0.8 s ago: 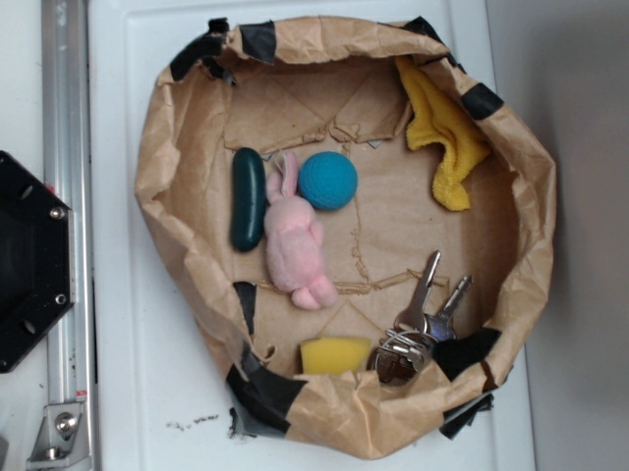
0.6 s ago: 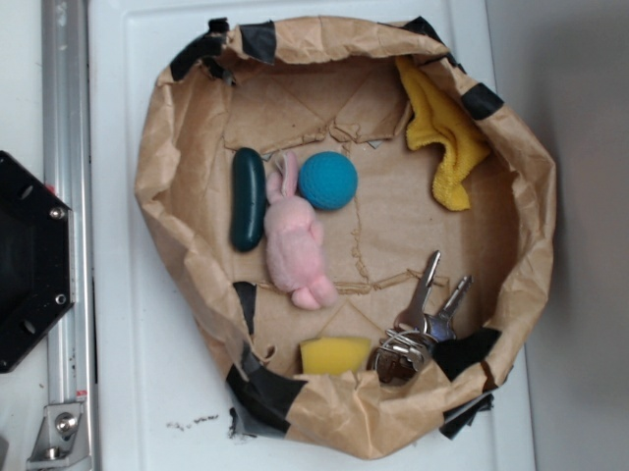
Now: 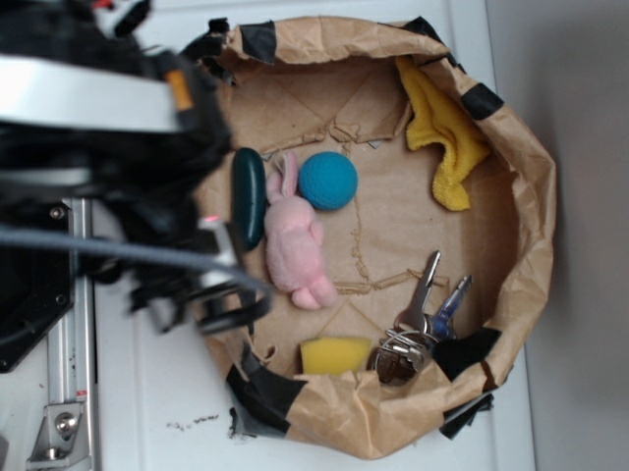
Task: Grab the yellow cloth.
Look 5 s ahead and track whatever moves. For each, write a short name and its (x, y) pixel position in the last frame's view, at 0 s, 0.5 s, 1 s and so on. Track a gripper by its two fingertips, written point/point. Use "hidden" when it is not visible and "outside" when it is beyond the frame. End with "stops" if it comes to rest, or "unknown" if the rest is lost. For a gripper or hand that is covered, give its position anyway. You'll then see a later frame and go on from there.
black robot gripper: (187, 103)/(192, 270) (350, 108)/(349, 232) (405, 108)/(398, 213) (442, 103)/(432, 199) (446, 91)/(436, 186) (429, 74)/(420, 172) (427, 70)/(414, 168) (433, 85)/(413, 182) (427, 98)/(402, 192) (408, 106)/(384, 209) (409, 106)/(387, 214)

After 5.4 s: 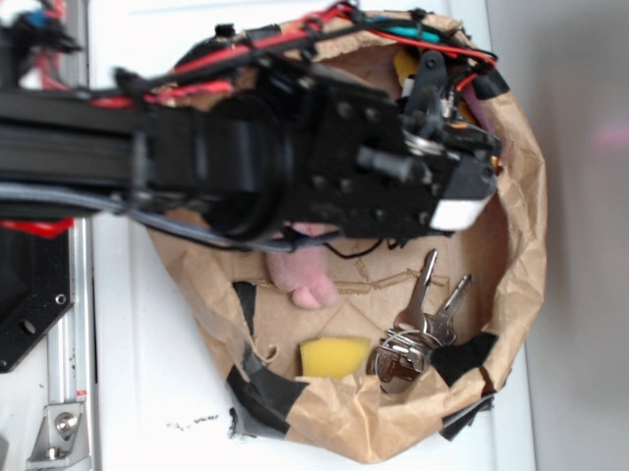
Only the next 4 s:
yellow cloth: (442, 132) (442, 132) (442, 132) (447, 134) (450, 137) (452, 141) (443, 171) (418, 241) (403, 284)
black robot gripper: (442, 98)/(418, 201) (461, 105)/(440, 197) (455, 101)/(430, 196) (461, 105)/(434, 196) (463, 122)/(444, 186) (462, 139)/(452, 173) (437, 172)/(432, 188) (376, 229)/(371, 246) (339, 263)/(334, 281)

